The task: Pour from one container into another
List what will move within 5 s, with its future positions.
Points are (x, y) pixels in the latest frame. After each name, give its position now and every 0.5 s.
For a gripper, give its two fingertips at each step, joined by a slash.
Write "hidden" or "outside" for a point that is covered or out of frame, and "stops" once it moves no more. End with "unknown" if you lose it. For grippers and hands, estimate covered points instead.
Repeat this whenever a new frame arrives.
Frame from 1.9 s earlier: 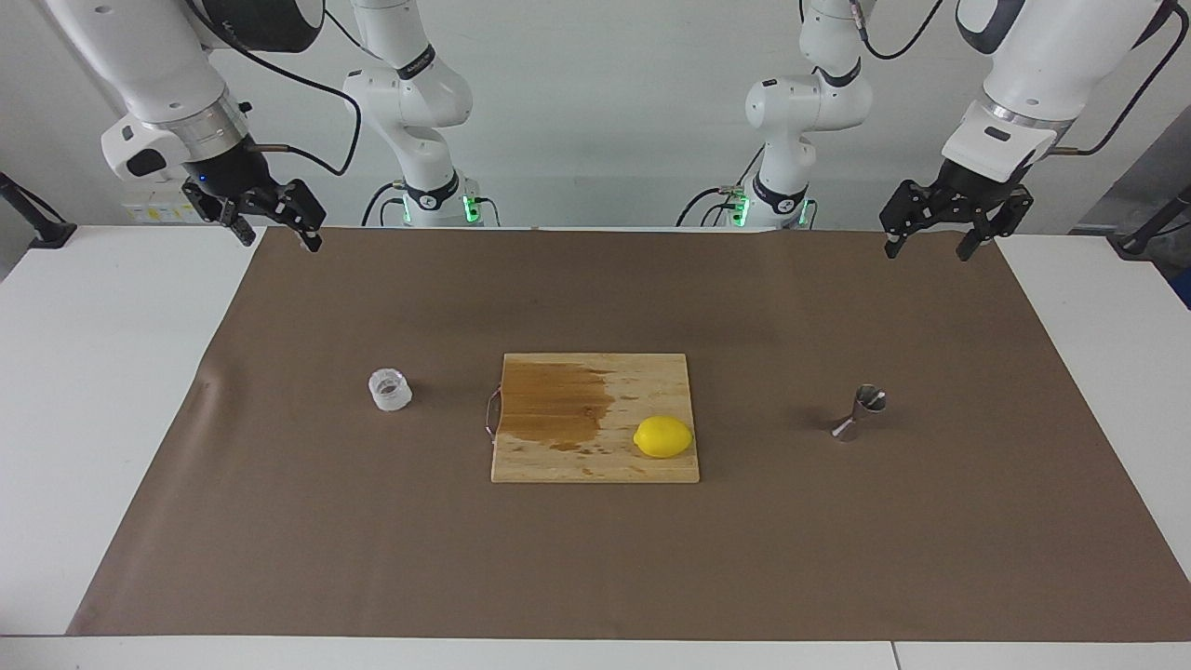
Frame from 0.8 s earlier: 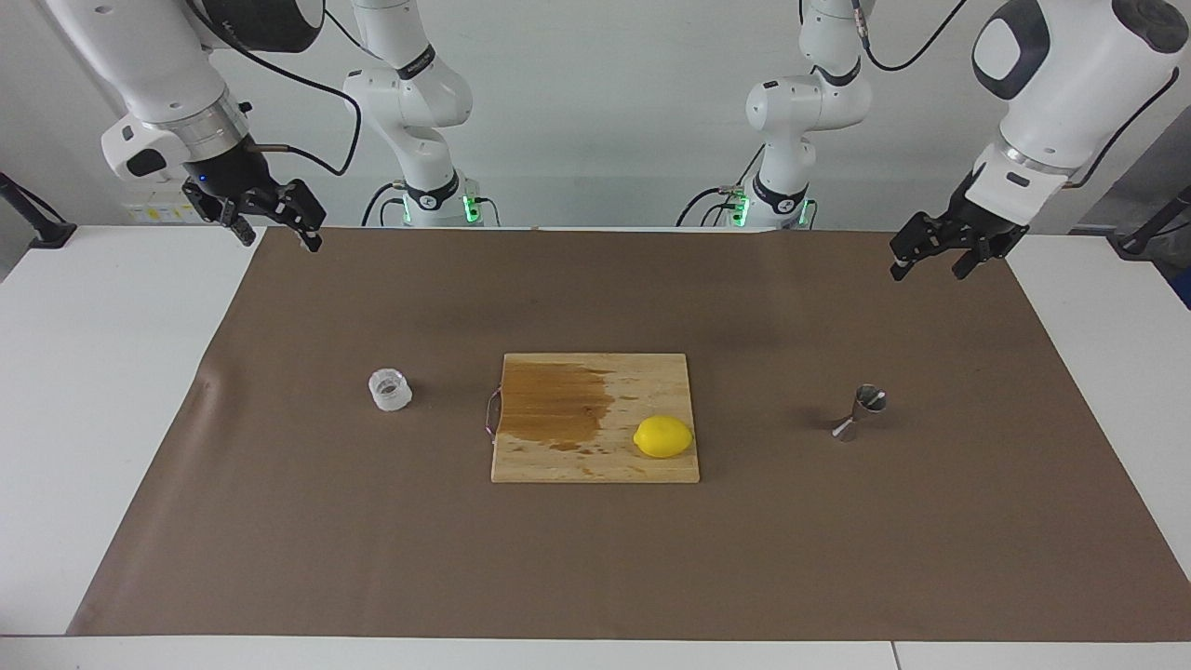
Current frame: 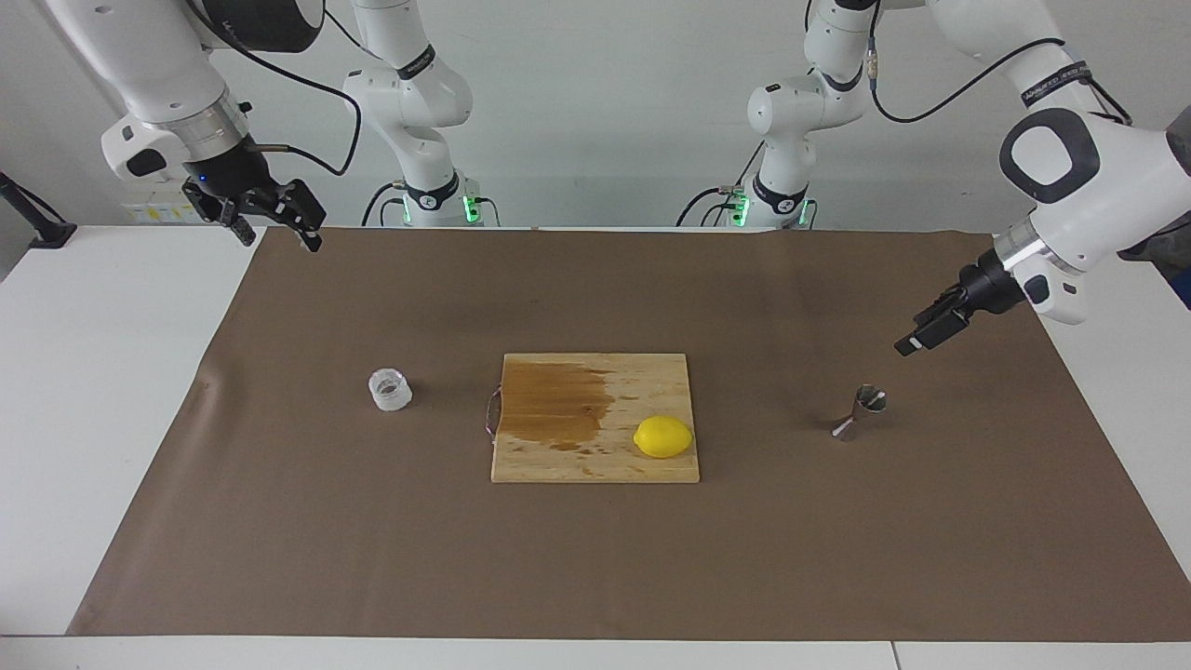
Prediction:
robot's left gripper: (911, 373)/(901, 338) (922, 391)/(882, 350) (909, 398)/(864, 360) (894, 409)/(849, 372) (895, 416)/(848, 379) (890, 419)/(844, 382) (893, 420)/(847, 384) (888, 420)/(849, 389) (886, 419)/(851, 393) stops

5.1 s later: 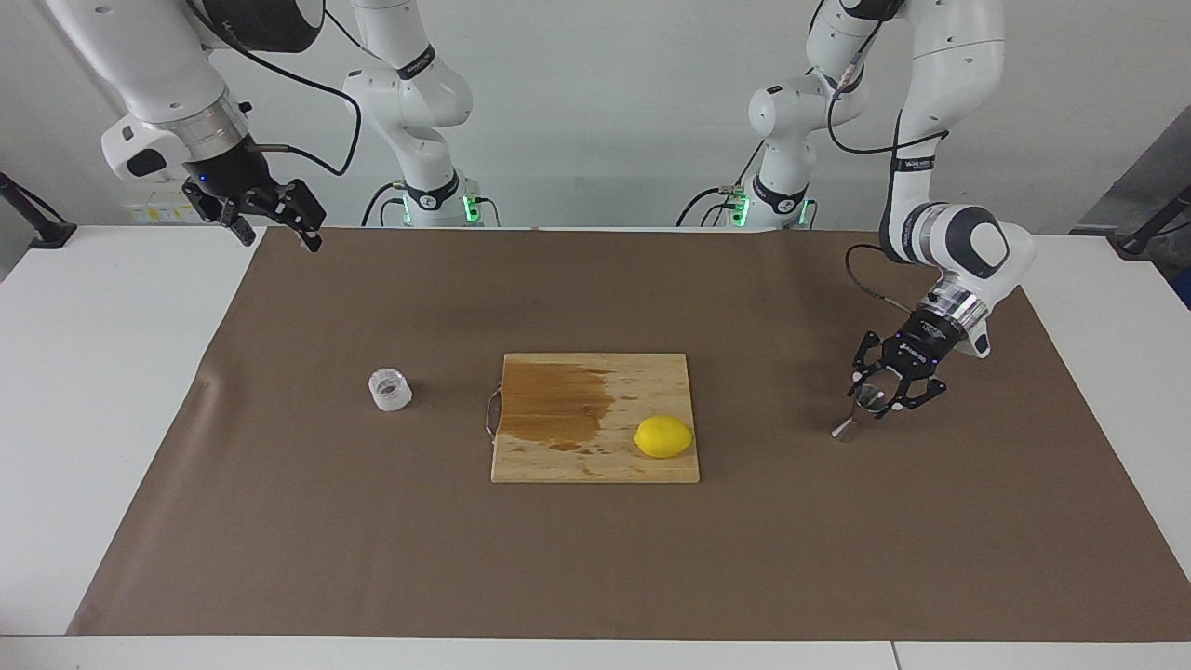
metal jigger: (858, 413) (799, 397) (687, 379) (598, 370) (553, 379) (542, 384) stops
robot's left gripper: (880, 419)/(854, 399) (827, 405)/(802, 381) (703, 385)/(680, 361) (606, 371)/(586, 348) (555, 387)/(538, 363) (548, 396)/(531, 373) (548, 396)/(531, 374) (549, 397)/(531, 374) (561, 401)/(528, 360) (560, 386)/(528, 347) (585, 388)/(555, 356)

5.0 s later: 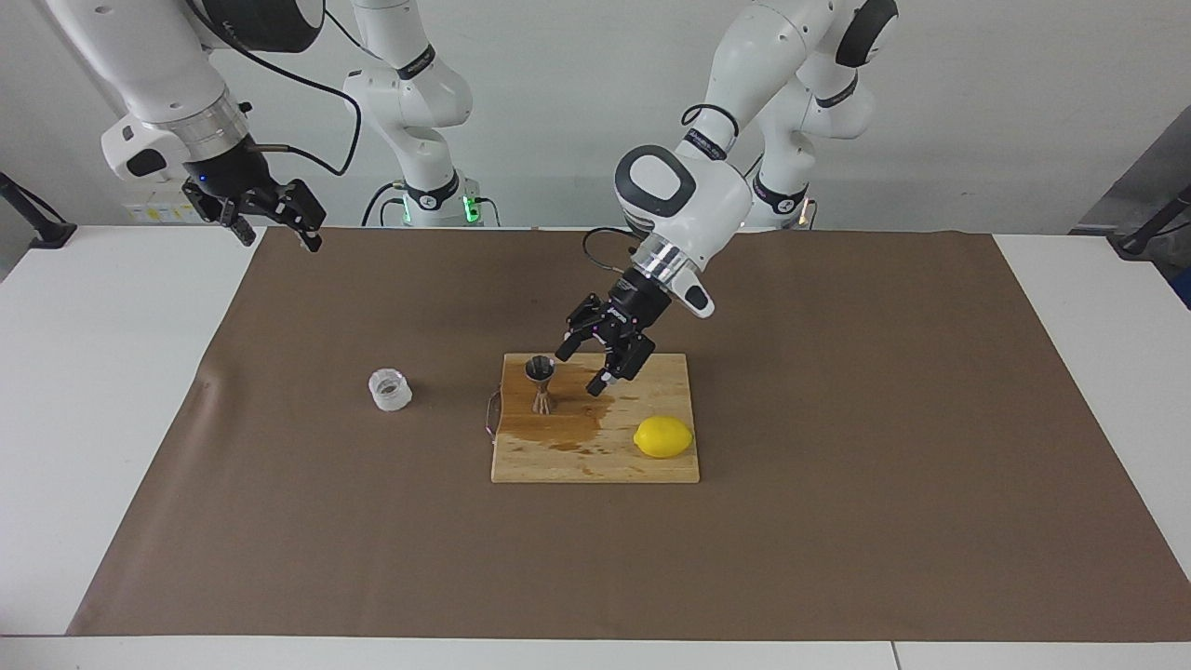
robot's left gripper: (590, 391)/(560, 359) (627, 410)/(602, 375) (638, 401)/(635, 375) (702, 392)/(716, 368) (742, 371)/(778, 354) (795, 343)/(842, 335) (836, 319)/(891, 314) (886, 287)/(944, 286) (904, 271)/(964, 270) (912, 251)/(977, 248) (906, 253)/(969, 249)
robot's right gripper: (253, 241)/(314, 247) (253, 241)/(314, 247) (253, 241)/(314, 247) (253, 241)/(314, 247) (253, 241)/(314, 246) (246, 248)/(312, 235) (267, 295)/(321, 257) (303, 366)/(334, 319) (352, 400)/(372, 356) (387, 416)/(403, 373) (395, 414)/(406, 382)

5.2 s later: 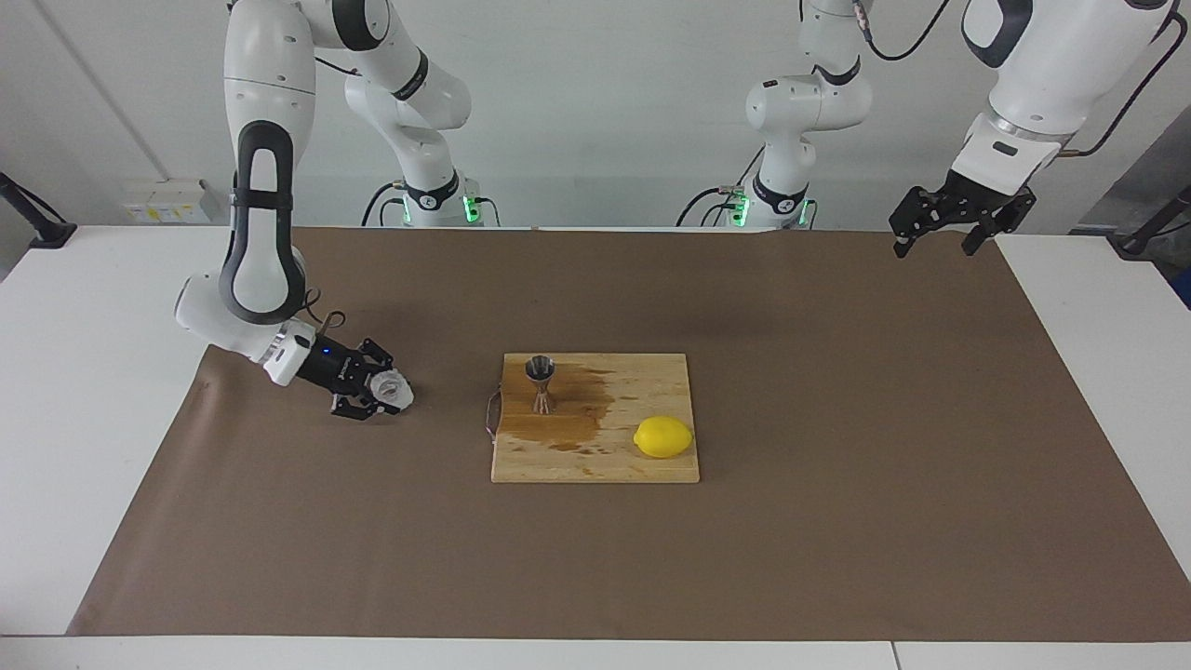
small clear cup: (391, 389) (422, 393) (467, 368) (486, 359) (503, 353) (512, 350) (516, 350) (520, 348) (521, 346) (520, 346) (506, 347)
robot's right gripper: (399, 411)/(407, 388) (431, 415)/(440, 390) (472, 389)/(483, 362) (489, 382)/(500, 356) (500, 378)/(511, 353) (500, 377)/(509, 353) (504, 375)/(512, 352) (507, 373)/(515, 350) (506, 372)/(514, 349) (505, 372)/(513, 349) (495, 373)/(502, 348)

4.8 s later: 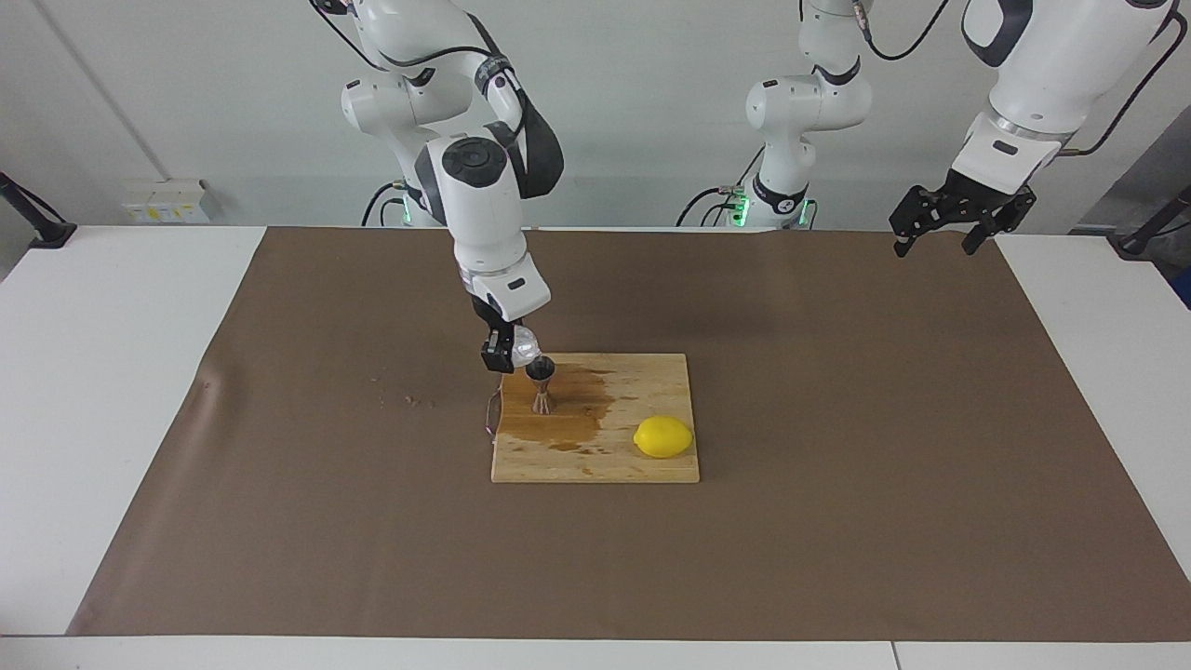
small clear cup: (521, 346) (490, 348) (443, 354) (390, 363) (397, 376) (400, 388) stops
robot's right gripper: (506, 371)/(514, 348) (486, 376)/(492, 350) (436, 385)/(440, 360) (397, 386)/(401, 363) (408, 407)/(413, 386) (408, 413)/(416, 384) (379, 392)/(392, 349) (363, 378)/(387, 333) (339, 354)/(387, 324) (317, 312)/(377, 310) (279, 251)/(343, 253)

